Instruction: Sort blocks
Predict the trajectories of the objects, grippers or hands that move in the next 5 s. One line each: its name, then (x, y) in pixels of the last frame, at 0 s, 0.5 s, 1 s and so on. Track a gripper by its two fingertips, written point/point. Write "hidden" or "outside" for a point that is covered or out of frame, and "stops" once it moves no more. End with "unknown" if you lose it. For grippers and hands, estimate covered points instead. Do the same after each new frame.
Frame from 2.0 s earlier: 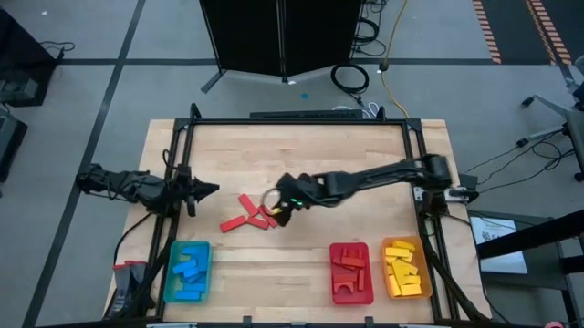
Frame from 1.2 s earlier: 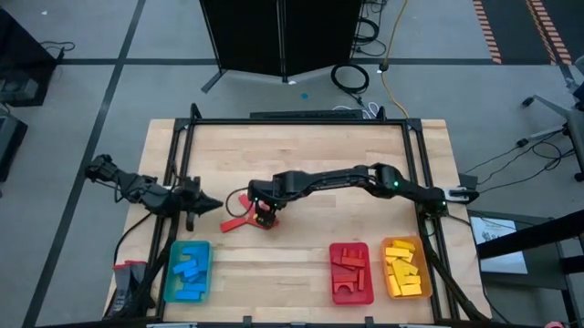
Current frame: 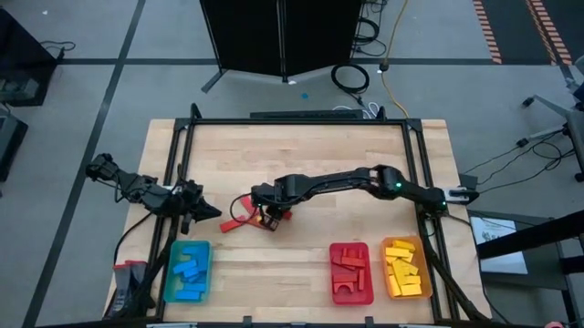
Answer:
red rectangular block: (280, 212) hidden hidden hidden hidden hidden (348, 276) (348, 276) (348, 276) hidden hidden
robot's left gripper: (221, 214)/(221, 215) (221, 214)/(221, 215) (223, 209)/(223, 209) (224, 202)/(224, 203) (224, 197)/(224, 198) (222, 215)/(221, 216) (218, 222)/(218, 223) stops
robot's right gripper: (275, 210)/(278, 205) (323, 207)/(328, 201) (342, 248)/(347, 243) (345, 265)/(350, 260) (345, 269)/(360, 255) (310, 224)/(324, 209) (262, 212)/(269, 195) (254, 223)/(260, 206) (265, 224)/(267, 220) (278, 216)/(279, 214) (333, 245)/(334, 243)

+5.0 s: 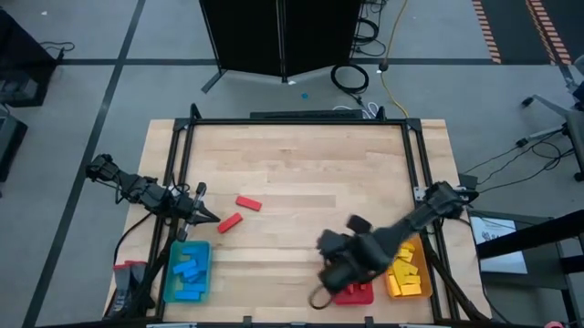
red rectangular block: (248, 203) (248, 203) (248, 203) (248, 203) (248, 203) (248, 203) (248, 203) (248, 203) (248, 203) (262, 196) (280, 187)
robot's right gripper: (333, 245)/(334, 243) (353, 274)/(355, 272) (352, 285)/(355, 280) (351, 281)/(359, 268) (288, 198)/(295, 185) (258, 190)/(263, 177) (242, 197)/(248, 181) (246, 207)/(252, 192) (253, 215)/(257, 206) (252, 209)/(254, 204) (255, 180)/(259, 173)

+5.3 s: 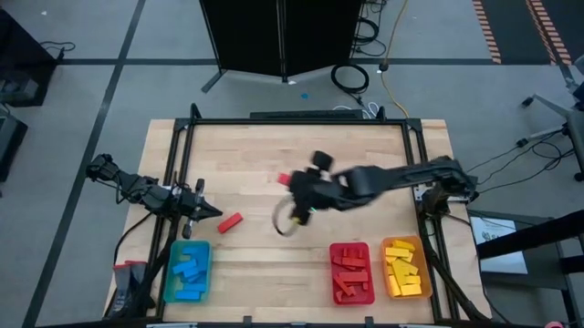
red rectangular block: (290, 181) (338, 219) (351, 244) (348, 257) (340, 262) (336, 265) stops
robot's left gripper: (222, 214)/(222, 215) (223, 214)/(222, 215) (223, 211)/(223, 212) (223, 211)/(223, 212) (224, 209)/(223, 210) (224, 203)/(224, 204) stops
robot's right gripper: (288, 185)/(292, 177) (344, 220)/(349, 214) (357, 245)/(363, 241) (344, 262)/(350, 259) (336, 267)/(348, 260) (334, 263)/(349, 252) (291, 211)/(304, 195) (244, 196)/(250, 178) (236, 216)/(236, 197) (235, 214)/(234, 196) (227, 222)/(223, 206)

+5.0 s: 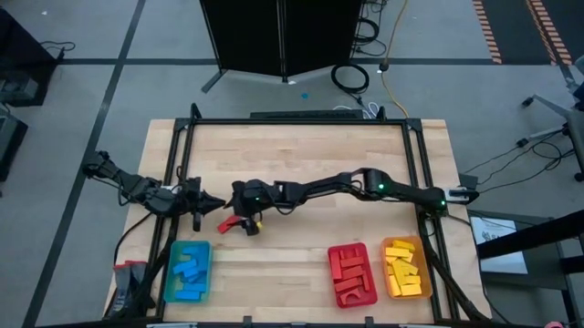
red rectangular block: (230, 222) (231, 224) (232, 225) (243, 227) (281, 228) (331, 230) (340, 245) (348, 256) stops
robot's right gripper: (227, 222)/(223, 206) (238, 228)/(233, 214) (247, 229)/(245, 223) (249, 228)/(249, 222) (286, 227)/(285, 220) (338, 233)/(340, 225) (350, 252)/(353, 245) (355, 262)/(358, 255) (356, 264)/(359, 258) (352, 268)/(357, 257) (333, 255)/(333, 239)

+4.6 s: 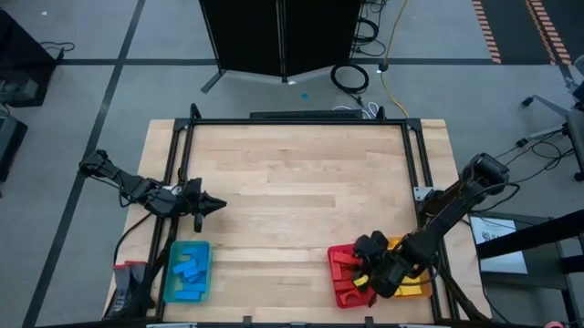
robot's left gripper: (227, 204)/(227, 205) (226, 199)/(226, 200) (216, 225)/(215, 226) (205, 241)/(204, 242) (215, 240)/(214, 241) (228, 222)/(227, 223) (233, 203)/(232, 204) (232, 192)/(232, 193) (231, 185)/(230, 186) stops
robot's right gripper: (347, 266)/(353, 256) (346, 252)/(343, 235) (397, 207)/(393, 189) (406, 239)/(397, 225) (388, 242)/(381, 228) (380, 231)/(375, 217) (366, 210)/(364, 197) (367, 215)/(362, 202) (378, 200)/(375, 186) (369, 196)/(367, 184) (367, 198)/(365, 186)

